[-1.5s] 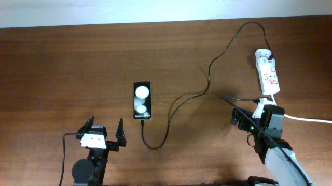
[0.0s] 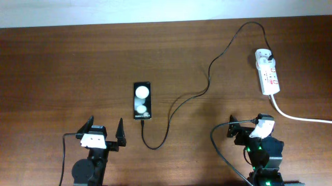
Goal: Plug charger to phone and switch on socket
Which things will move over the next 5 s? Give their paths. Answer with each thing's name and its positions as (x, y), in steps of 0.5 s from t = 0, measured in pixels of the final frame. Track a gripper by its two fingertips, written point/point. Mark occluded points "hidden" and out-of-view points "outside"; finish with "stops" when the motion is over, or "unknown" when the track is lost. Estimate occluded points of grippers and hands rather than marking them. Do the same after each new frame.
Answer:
robot's right gripper: (232, 116)/(255, 119) (235, 112)/(259, 114) (238, 110)/(263, 112) (235, 111)/(260, 111) stops

